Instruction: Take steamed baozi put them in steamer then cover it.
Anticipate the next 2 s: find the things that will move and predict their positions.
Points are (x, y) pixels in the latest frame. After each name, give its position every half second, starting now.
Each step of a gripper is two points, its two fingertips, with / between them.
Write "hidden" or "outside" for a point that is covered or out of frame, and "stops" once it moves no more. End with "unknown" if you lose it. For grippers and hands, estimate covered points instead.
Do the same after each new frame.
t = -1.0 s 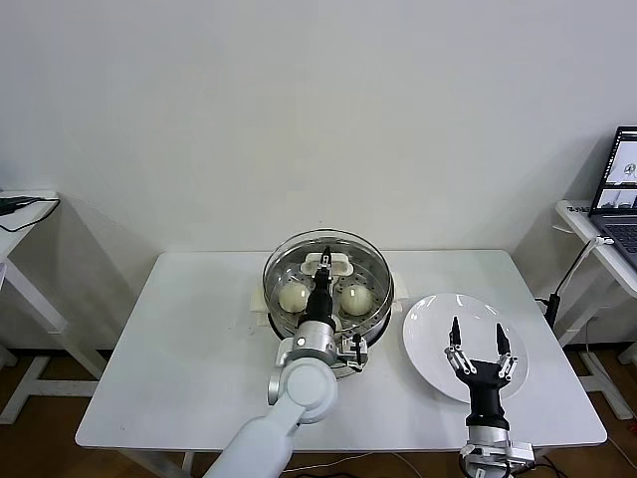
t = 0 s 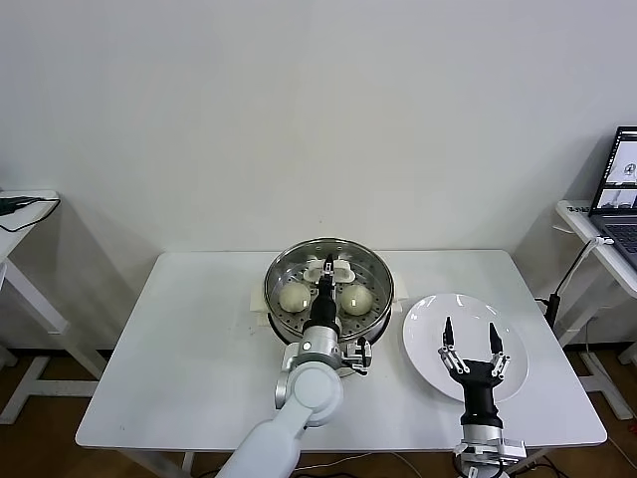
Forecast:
robot's left gripper: (331, 253)/(331, 256) (330, 254)/(331, 259) (329, 256)/(331, 278) (287, 265)/(304, 294) (193, 285)/(239, 304)
robot's right gripper: (494, 326)/(451, 320) (492, 325)/(449, 320) (489, 322)/(446, 318) (487, 317)/(444, 314) (482, 305)/(438, 304)

